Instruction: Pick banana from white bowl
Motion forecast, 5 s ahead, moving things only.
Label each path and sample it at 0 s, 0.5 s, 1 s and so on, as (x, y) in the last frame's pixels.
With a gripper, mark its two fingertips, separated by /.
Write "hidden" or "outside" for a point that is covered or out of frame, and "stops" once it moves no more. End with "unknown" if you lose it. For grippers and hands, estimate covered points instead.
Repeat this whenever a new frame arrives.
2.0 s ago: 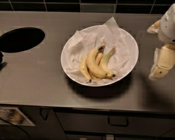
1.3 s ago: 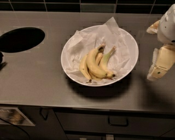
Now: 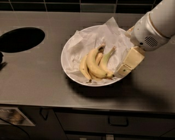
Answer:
robot gripper: (116, 76)/(125, 34) (114, 76)/(125, 35) (108, 76)/(123, 38) (101, 75)/(119, 40) (98, 74)/(116, 40) (95, 73)/(114, 41) (94, 71)/(108, 44) (95, 66)/(102, 49) (93, 66)/(98, 53) (89, 70)/(95, 57) (86, 72)/(93, 60)

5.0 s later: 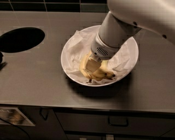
robot gripper: (86, 72)/(93, 60) (86, 72)/(93, 59) (89, 69)/(95, 57) (90, 67)/(97, 55) (90, 67)/(97, 54) (90, 70)/(98, 56) (90, 72)/(99, 57) (89, 73)/(99, 59) (89, 74)/(99, 60) (90, 74)/(97, 61) (91, 74)/(96, 63)

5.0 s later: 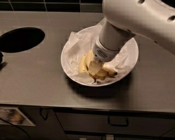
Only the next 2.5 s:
yellow banana: (94, 62) (95, 58) (100, 55) (107, 52) (110, 49) (112, 48)
robot gripper: (91, 74)/(96, 63) (92, 70)/(98, 58) (95, 66)/(101, 54) (99, 63)/(104, 50) (101, 61)/(107, 47) (101, 60)/(107, 46)

